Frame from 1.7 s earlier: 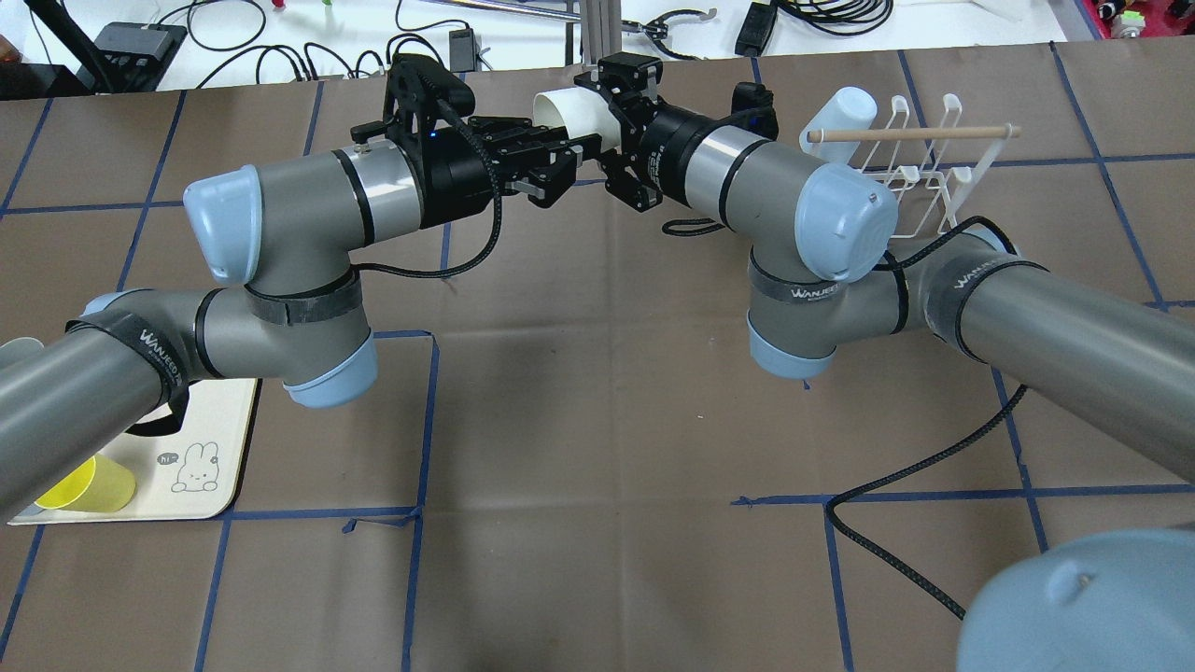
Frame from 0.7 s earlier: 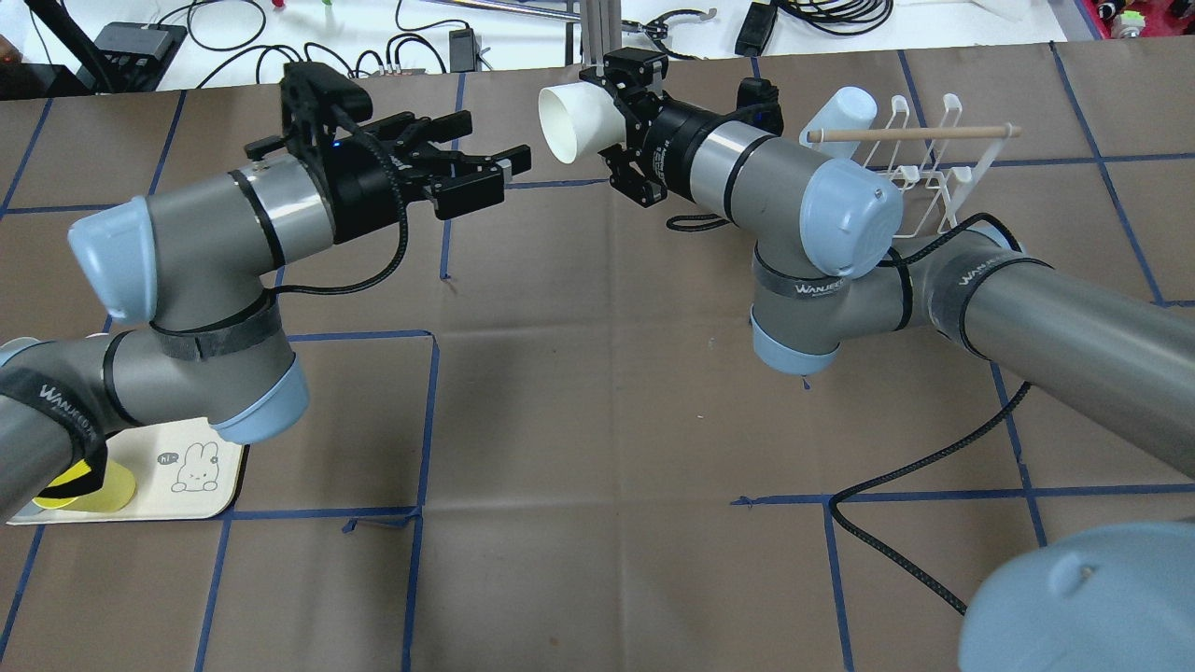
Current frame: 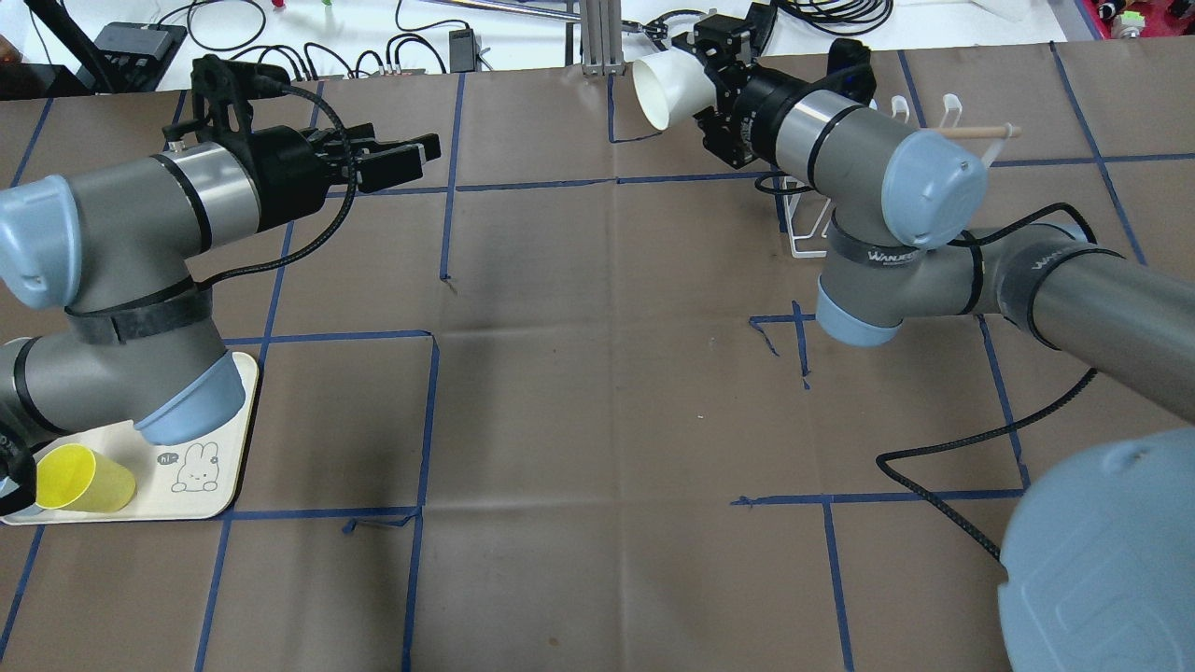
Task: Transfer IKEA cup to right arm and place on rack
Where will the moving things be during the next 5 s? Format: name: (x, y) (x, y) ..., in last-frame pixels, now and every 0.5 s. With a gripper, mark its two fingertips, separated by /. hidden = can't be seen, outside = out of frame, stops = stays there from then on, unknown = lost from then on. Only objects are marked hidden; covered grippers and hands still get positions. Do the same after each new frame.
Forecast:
white cup: (674, 86) (756, 71) (838, 55) (915, 45) (960, 40) (976, 39) (971, 60) (961, 77) (952, 97) (939, 127) (939, 127)
robot's left gripper: (378, 132)/(438, 143) (323, 150)/(392, 148) (283, 189)/(365, 182) (264, 218)/(354, 214) (274, 218)/(364, 216) (270, 207)/(361, 206) (266, 202)/(356, 201) (262, 201)/(354, 200) stops
robot's right gripper: (678, 42)/(683, 98) (748, 24)/(771, 64) (814, 24)/(857, 36) (886, 20)/(939, 12) (933, 22)/(988, 11) (942, 25)/(994, 15) (939, 44)/(990, 35) (931, 62)/(980, 54) (927, 69)/(985, 61) (929, 59)/(998, 49) (958, 21)/(1034, 14)

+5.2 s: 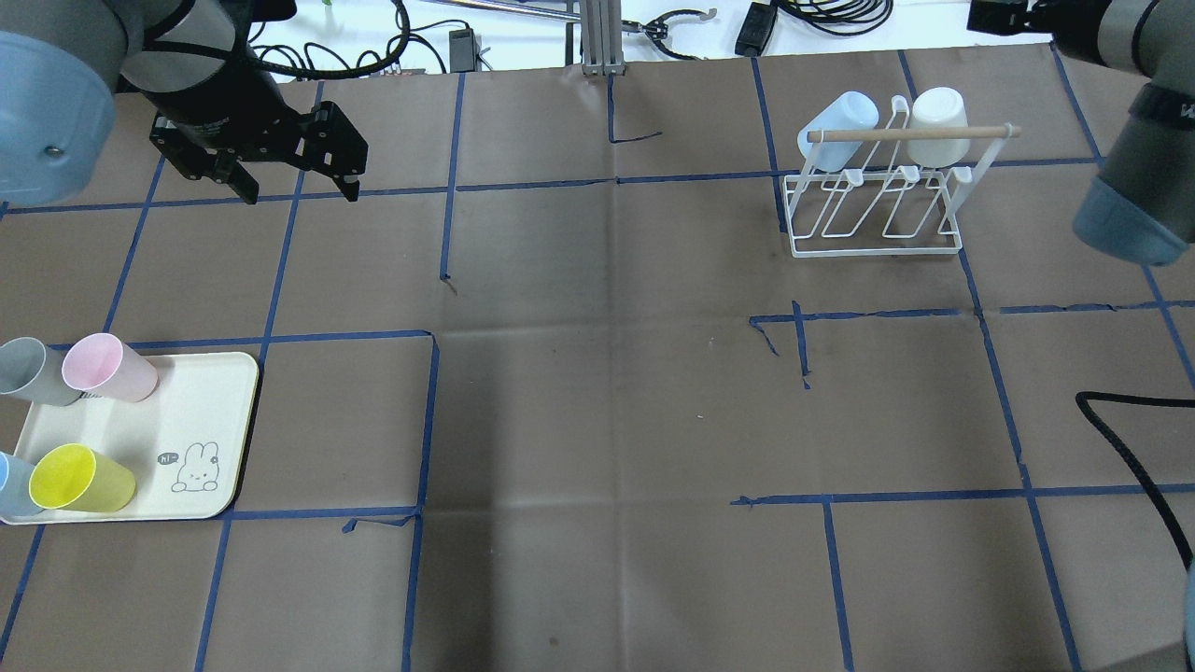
robot's right gripper: (977, 5)/outside (955, 50)/(1044, 44) (897, 158)/(983, 153) (890, 227)/(980, 223) (892, 234)/(996, 227) (814, 239)/(916, 238) (803, 239)/(904, 238) stops

